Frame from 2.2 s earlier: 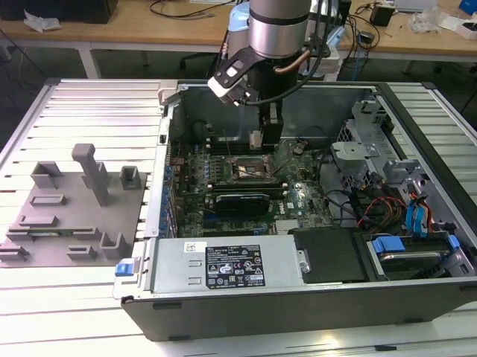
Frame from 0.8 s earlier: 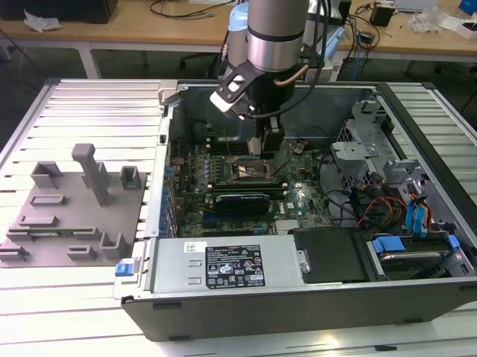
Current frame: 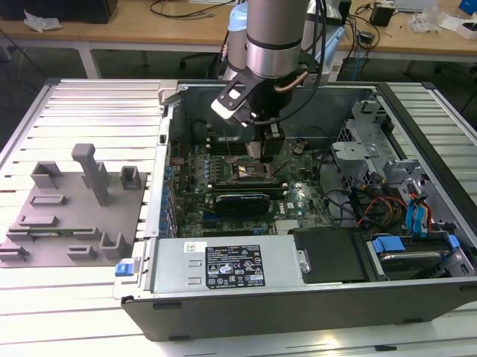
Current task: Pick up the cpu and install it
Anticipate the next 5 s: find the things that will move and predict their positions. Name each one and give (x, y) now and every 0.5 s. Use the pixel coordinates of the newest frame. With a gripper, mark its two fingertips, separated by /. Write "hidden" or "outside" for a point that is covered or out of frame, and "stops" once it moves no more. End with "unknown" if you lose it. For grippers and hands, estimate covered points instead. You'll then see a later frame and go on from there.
silver square CPU: (259, 152) (258, 154) (257, 156) (256, 158) (255, 160) (253, 163) (252, 165) stops
gripper: (266, 161)/(260, 145) (266, 163)/(260, 146) (265, 165)/(258, 149) (263, 166)/(257, 150) (260, 170)/(256, 153) (257, 172)/(252, 156) (256, 175)/(253, 159) stops

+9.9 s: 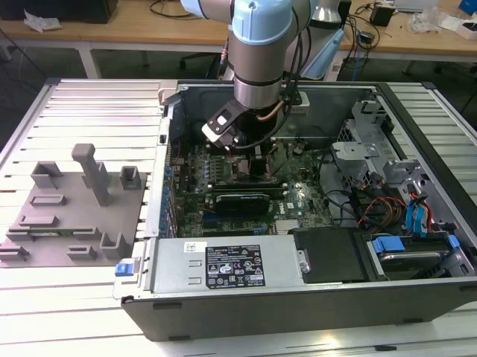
gripper: (255, 179)/(252, 161) (255, 178)/(252, 159) (255, 175)/(252, 157) (255, 174)/(252, 156) (255, 173)/(252, 158) (254, 169)/(253, 163) (254, 166)/(254, 166) (253, 167)/(253, 167) (253, 165)/(253, 164) (254, 158)/(254, 158) (254, 157)/(254, 157)

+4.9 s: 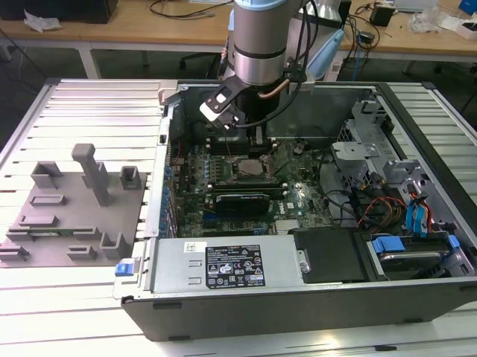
gripper: (254, 157)/(254, 157) (254, 157)/(254, 157) (254, 157)/(254, 157) (254, 157)/(254, 157) (255, 151)/(255, 151) (256, 143)/(256, 142) (260, 141)/(260, 141) (273, 141)/(273, 141) (291, 140)/(291, 140) (301, 141)/(301, 140) (304, 145)/(304, 144)

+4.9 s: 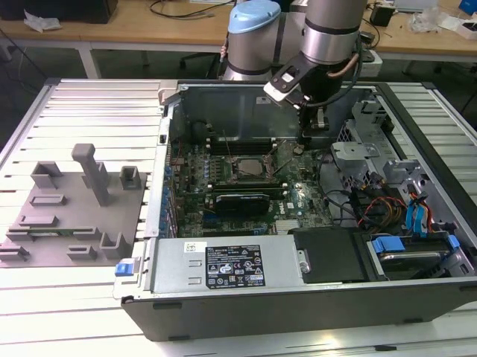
metal CPU socket retention plate: (279, 158) (279, 157) (278, 157) (277, 156) (273, 154) (268, 152) (257, 162) (250, 168) stops
gripper: (304, 144)/(304, 144) (302, 148)/(302, 148) (296, 148)/(296, 148) (291, 148)/(291, 148) (285, 148)/(285, 148) (276, 148)/(275, 148) (269, 148)/(269, 148) (269, 148)/(269, 148) (267, 149)/(267, 149) stops

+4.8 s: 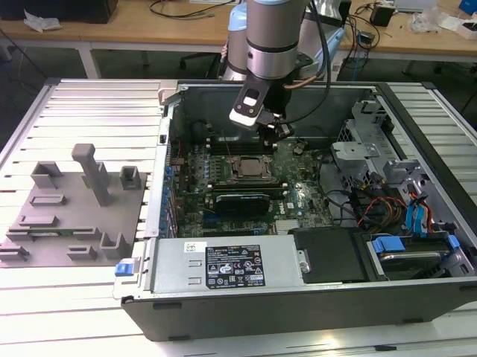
gripper: (265, 151)/(265, 151) (264, 152)/(264, 152) (264, 154)/(263, 154) (263, 154)/(263, 154) (263, 155)/(262, 155) (262, 156)/(262, 156) (262, 157)/(261, 157) (261, 158)/(261, 158) (261, 159)/(261, 159) (258, 161)/(258, 161) (251, 164)/(251, 164)

